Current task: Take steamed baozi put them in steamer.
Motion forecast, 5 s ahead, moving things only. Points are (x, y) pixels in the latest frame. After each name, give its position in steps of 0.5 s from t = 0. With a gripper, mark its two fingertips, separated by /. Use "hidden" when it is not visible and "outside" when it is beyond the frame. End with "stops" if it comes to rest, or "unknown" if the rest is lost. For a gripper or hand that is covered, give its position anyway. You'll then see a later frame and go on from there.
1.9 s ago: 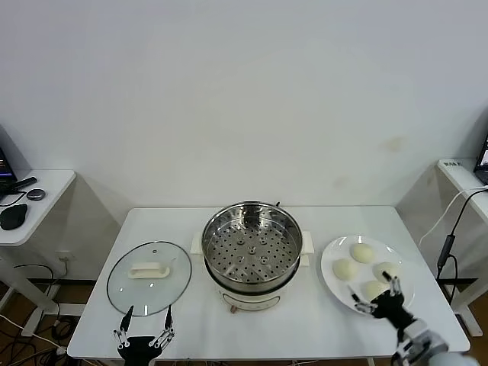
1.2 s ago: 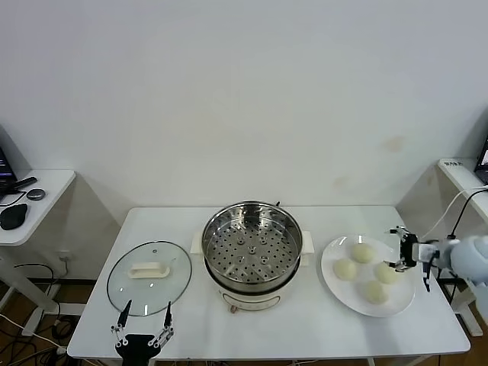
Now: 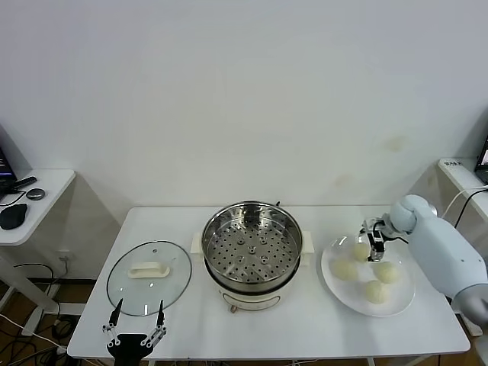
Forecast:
white steamed baozi: (362, 252) (361, 252) (362, 250) (343, 212) (300, 197) (255, 214) (251, 224) stops
robot's left gripper: (122, 300)/(161, 301) (122, 300)/(161, 301) (123, 300)/(162, 302) (124, 297)/(163, 299) (118, 292)/(158, 294) (109, 288)/(151, 289) (108, 287)/(150, 288) (107, 287)/(149, 287) (109, 282)/(151, 283) (114, 279)/(154, 281) (108, 279)/(149, 281)
robot's right gripper: (359, 238)/(364, 260) (358, 243)/(363, 261) (361, 243)/(365, 257) (353, 207)/(359, 223) (276, 185)/(289, 200) (241, 218)/(258, 225) (243, 225)/(261, 228) (237, 220)/(264, 225) (273, 195)/(297, 215) (336, 219)/(350, 246) (352, 245)/(363, 272)

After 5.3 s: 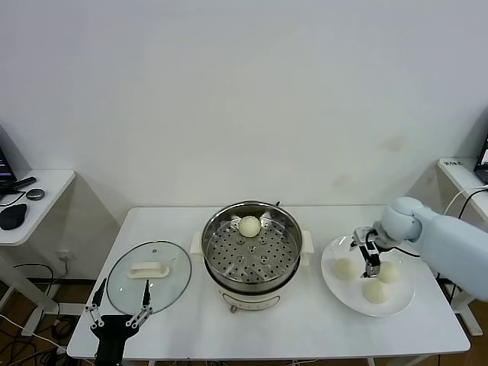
white steamed baozi: (345, 269) (345, 269) (345, 267) (321, 227) (276, 208) (237, 229) (228, 240) stops
robot's right gripper: (349, 251)/(358, 277) (341, 259)/(348, 279) (344, 260)/(347, 272) (336, 216)/(339, 228) (267, 203)/(269, 216) (231, 226)/(233, 239) (225, 237)/(226, 252) (232, 220)/(236, 247) (307, 211)/(318, 239) (368, 247)/(382, 275) (376, 272)/(390, 300)

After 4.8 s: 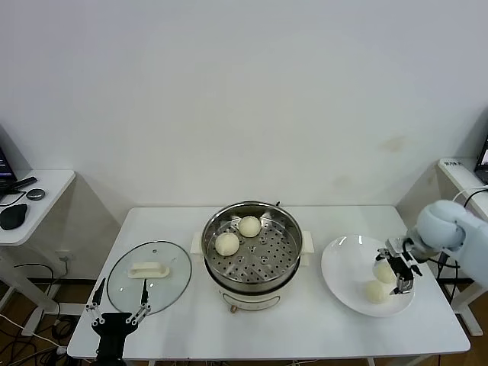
white steamed baozi: (375, 291) (375, 291) (376, 290) (370, 281) (338, 238) (300, 211) (251, 241) (250, 261) (252, 267) stops
robot's left gripper: (104, 279)/(144, 280) (102, 282)/(142, 283) (102, 282)/(143, 283) (101, 282)/(142, 282) (100, 277)/(141, 278) (95, 275)/(137, 276) (90, 276)/(133, 275) (86, 277)/(129, 276) (88, 276)/(131, 275) (91, 271)/(133, 271) (97, 270)/(139, 271)
robot's right gripper: (375, 266)/(389, 295) (375, 276)/(388, 304) (374, 281)/(383, 303) (375, 281)/(379, 292) (360, 238)/(364, 249) (289, 202)/(296, 215) (243, 242)/(257, 250) (244, 261)/(261, 265) (239, 255)/(267, 262) (263, 219)/(289, 238) (348, 221)/(362, 249)

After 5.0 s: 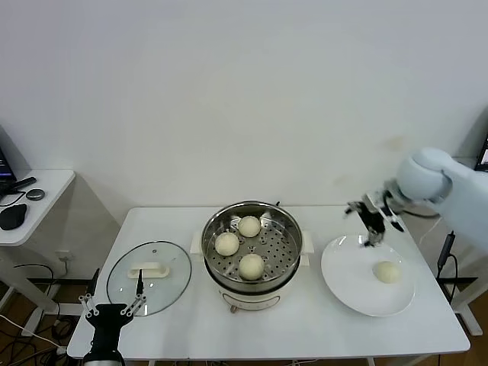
white steamed baozi: (387, 272) (387, 272) (387, 272) (387, 272) (389, 270) (357, 232) (310, 212) (292, 226) (273, 241) stops
robot's right gripper: (348, 221)/(362, 249) (390, 242)/(399, 269) (388, 254)/(395, 279) (386, 265)/(391, 282) (388, 264)/(391, 274) (358, 218)/(361, 228) (290, 207)/(293, 218) (272, 228)/(274, 239) (274, 233)/(276, 249) (271, 214)/(272, 243) (274, 188)/(262, 216)

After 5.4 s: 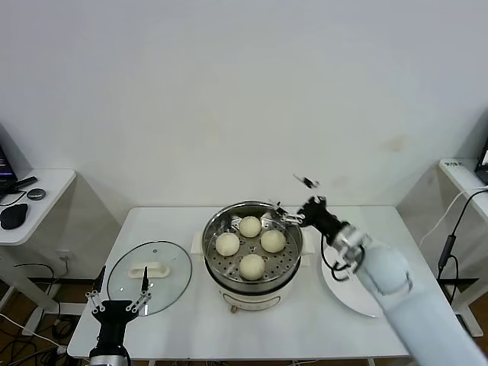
glass lid with cream handle: (149, 278) (149, 278) (149, 278) (149, 278) (149, 278) (140, 275) (131, 271) (132, 266) (173, 253) (214, 240) (240, 233)
robot's left gripper: (104, 267)/(144, 268) (99, 267)/(136, 274) (131, 267)/(145, 285) (137, 255)/(141, 273) (143, 244)/(145, 262) (147, 247)/(148, 258) (140, 248)/(141, 250) (114, 230)/(116, 233) (145, 203)/(147, 206) (210, 199)/(211, 202) (240, 202)/(240, 205)
robot's right gripper: (300, 173)/(275, 197) (392, 227)/(356, 233) (422, 263)/(384, 262) (429, 273)/(390, 270) (424, 277)/(386, 273) (419, 277)/(381, 274) (411, 277)/(373, 276) (396, 279)/(360, 280) (379, 281)/(345, 284) (365, 285)/(332, 290) (361, 285)/(329, 290)

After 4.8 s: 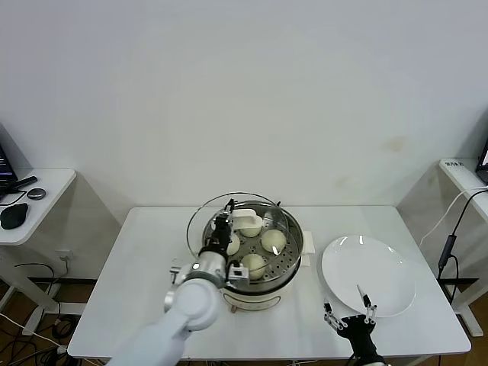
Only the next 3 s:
glass lid with cream handle: (238, 232) (243, 235) (248, 238) (252, 241) stops
robot's left gripper: (232, 201)/(232, 203) (245, 203)/(245, 206) (247, 210)/(248, 212) (249, 211)/(249, 214) (240, 212)/(247, 228) (193, 245)/(228, 262) (155, 300)/(191, 302)
robot's right gripper: (361, 285)/(329, 290) (361, 285)/(328, 290) (359, 285)/(326, 290) (357, 286)/(325, 291) (357, 286)/(325, 292) (353, 289)/(321, 295) (357, 299)/(325, 306)

